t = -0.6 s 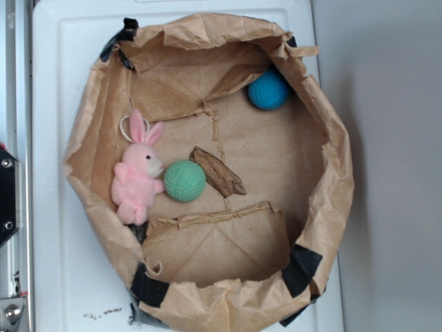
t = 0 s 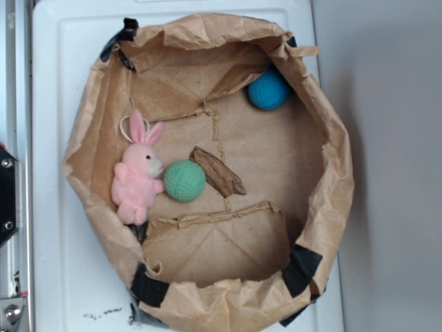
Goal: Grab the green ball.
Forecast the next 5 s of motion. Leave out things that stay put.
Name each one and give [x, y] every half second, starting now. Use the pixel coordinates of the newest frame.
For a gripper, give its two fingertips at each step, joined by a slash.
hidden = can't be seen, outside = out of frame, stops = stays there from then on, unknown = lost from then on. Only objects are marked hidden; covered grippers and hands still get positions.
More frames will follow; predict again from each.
black robot gripper: outside outside [130, 188]/[124, 294] [165, 187]/[162, 290] [200, 161]/[199, 260] [186, 136]/[183, 230] [162, 135]/[159, 224] [166, 133]/[164, 217] [189, 130]/[188, 211] [191, 133]/[189, 206] [209, 128]/[203, 199]

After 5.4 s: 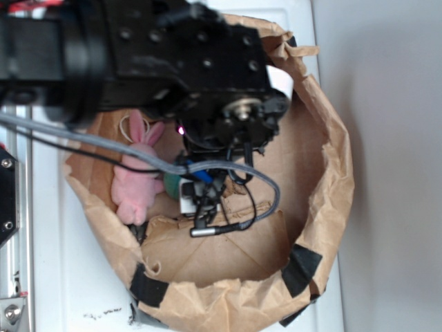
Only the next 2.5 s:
black robot gripper: [207, 138]/[198, 207] [175, 139]/[168, 210] [171, 149]/[164, 218] [179, 151]/[173, 217] [186, 152]/[182, 217] [192, 154]/[189, 216]

